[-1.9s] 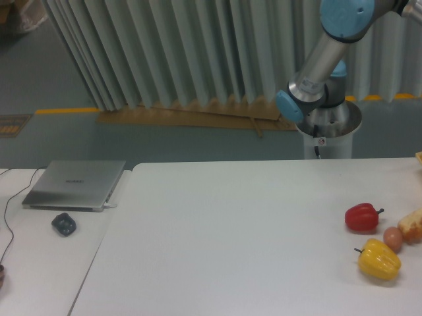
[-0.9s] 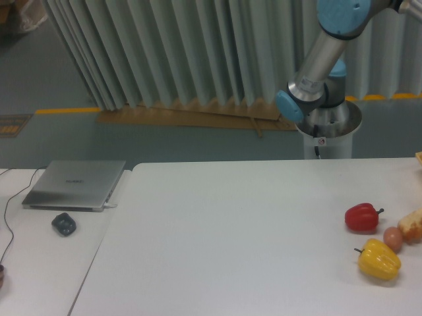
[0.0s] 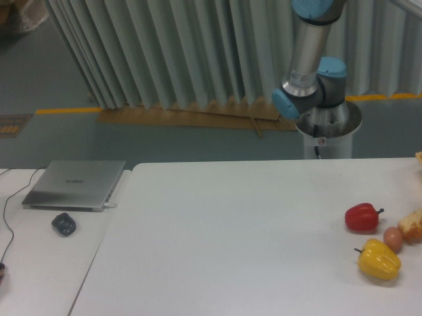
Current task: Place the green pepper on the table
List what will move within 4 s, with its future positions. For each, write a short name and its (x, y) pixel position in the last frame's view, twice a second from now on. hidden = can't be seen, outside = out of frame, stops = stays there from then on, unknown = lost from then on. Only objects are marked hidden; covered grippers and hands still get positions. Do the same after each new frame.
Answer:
green bell pepper: hidden hidden (415, 225) (419, 235) (421, 242) hidden (414, 286) (404, 298) (394, 309)

